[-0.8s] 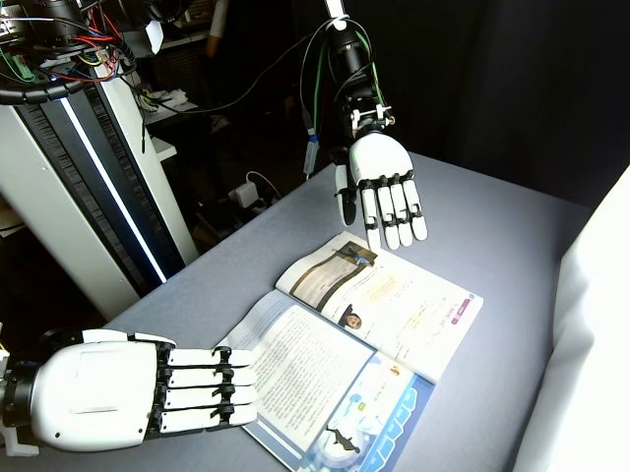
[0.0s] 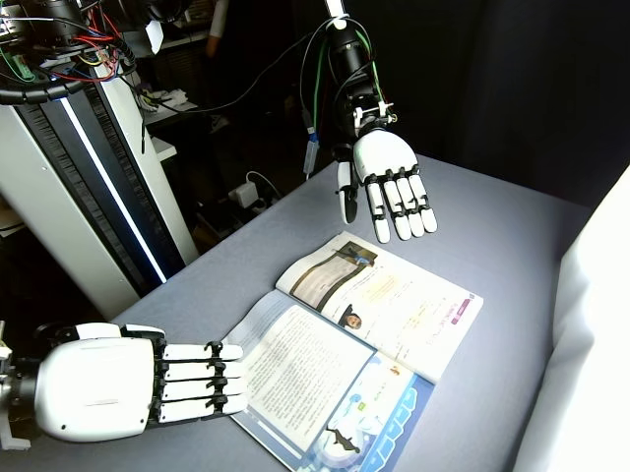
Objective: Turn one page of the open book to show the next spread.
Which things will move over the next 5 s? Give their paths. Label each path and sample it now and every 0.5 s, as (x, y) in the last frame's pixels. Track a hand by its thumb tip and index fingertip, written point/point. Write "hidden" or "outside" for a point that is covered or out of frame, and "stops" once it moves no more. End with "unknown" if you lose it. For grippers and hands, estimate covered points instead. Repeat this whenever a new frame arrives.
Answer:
printed book page: (325, 379) (325, 379) (328, 376) (339, 364) (353, 341) (368, 328) (382, 315) (385, 302) (379, 291) (379, 297) (379, 301)
left white robot hand: (164, 333)/(242, 351) (167, 334)/(238, 354) (176, 336)/(241, 354) (199, 329)/(262, 338) (230, 310)/(291, 309) (257, 271)/(315, 263) (285, 233)/(339, 216) (298, 214)/(344, 194) (302, 180)/(330, 173) (281, 193)/(328, 176) (251, 213)/(319, 193)
right white robot hand: (349, 222)/(384, 242) (357, 217)/(397, 229) (362, 213)/(405, 220) (365, 210)/(408, 216) (371, 206)/(411, 211) (372, 200)/(418, 206) (373, 194)/(425, 200) (380, 183)/(434, 182) (388, 174)/(441, 169) (370, 176)/(438, 175) (352, 178)/(433, 182)

